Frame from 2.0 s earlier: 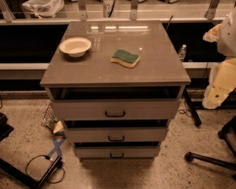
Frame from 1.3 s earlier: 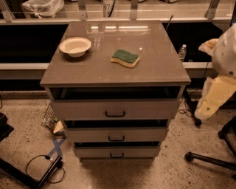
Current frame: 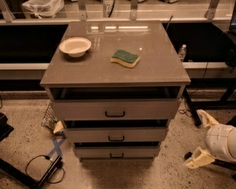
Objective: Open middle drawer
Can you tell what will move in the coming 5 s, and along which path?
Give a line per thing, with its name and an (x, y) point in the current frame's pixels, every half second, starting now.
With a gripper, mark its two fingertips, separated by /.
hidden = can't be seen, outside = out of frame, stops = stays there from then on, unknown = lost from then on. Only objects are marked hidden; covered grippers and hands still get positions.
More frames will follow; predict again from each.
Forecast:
robot gripper with yellow fingers: (198, 111)/(185, 165) (193, 112)/(181, 165) (174, 121)/(164, 168) (159, 129)/(151, 171) (155, 131)/(146, 172) (145, 127)/(140, 166) (140, 123)/(137, 161) (140, 124)/(137, 157) (140, 125)/(136, 154) (140, 126)/(137, 147) (140, 128)/(139, 144)

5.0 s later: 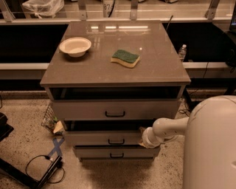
grey drawer with black handle: (116, 133) (116, 134) (116, 135) (116, 136) (116, 137) (116, 137) (116, 137) (116, 140) stops
robot gripper with yellow fingers: (140, 128)/(139, 144) (140, 130)/(139, 143) (139, 131)/(139, 142) (139, 133)/(139, 142) (139, 134)/(139, 143) (139, 135)/(139, 144) (139, 135)/(139, 145) (139, 141)/(139, 151) (140, 141)/(139, 151) (140, 140)/(139, 154) (140, 137)/(139, 163)

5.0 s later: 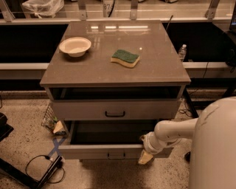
grey drawer with black handle: (116, 141) (116, 141) (116, 141) (116, 142) (116, 145) (116, 147) (116, 148) (116, 152) (116, 155) stops
robot gripper with yellow fingers: (140, 137)/(139, 163) (142, 131)/(141, 168) (141, 134)/(140, 165) (141, 144)/(139, 160) (142, 151)/(141, 162) (142, 156)/(142, 166) (142, 158)/(141, 168) (143, 166)/(142, 176) (144, 172)/(143, 183) (144, 176)/(144, 188) (144, 174)/(145, 188)

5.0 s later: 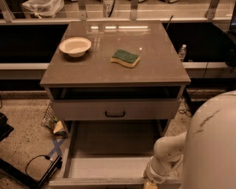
robot gripper with yellow fingers: (144, 174)/(145, 188) (147, 160)/(148, 188) (147, 159)/(147, 188) (145, 153)/(145, 184) (143, 146)/(143, 178) (143, 158)/(143, 168) (147, 159)/(147, 165) (146, 161)/(146, 167) (145, 163)/(146, 169) (145, 166)/(145, 171) (145, 167)/(145, 172)

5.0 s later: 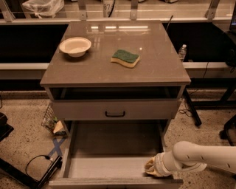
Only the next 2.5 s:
grey drawer with black handle: (116, 156) (116, 158) (116, 162) stops
robot gripper with yellow fingers: (145, 167)/(145, 172) (141, 172)/(142, 177) (140, 179)/(141, 185) (140, 178)/(141, 186) (140, 169)/(143, 187) (140, 159)/(145, 188)

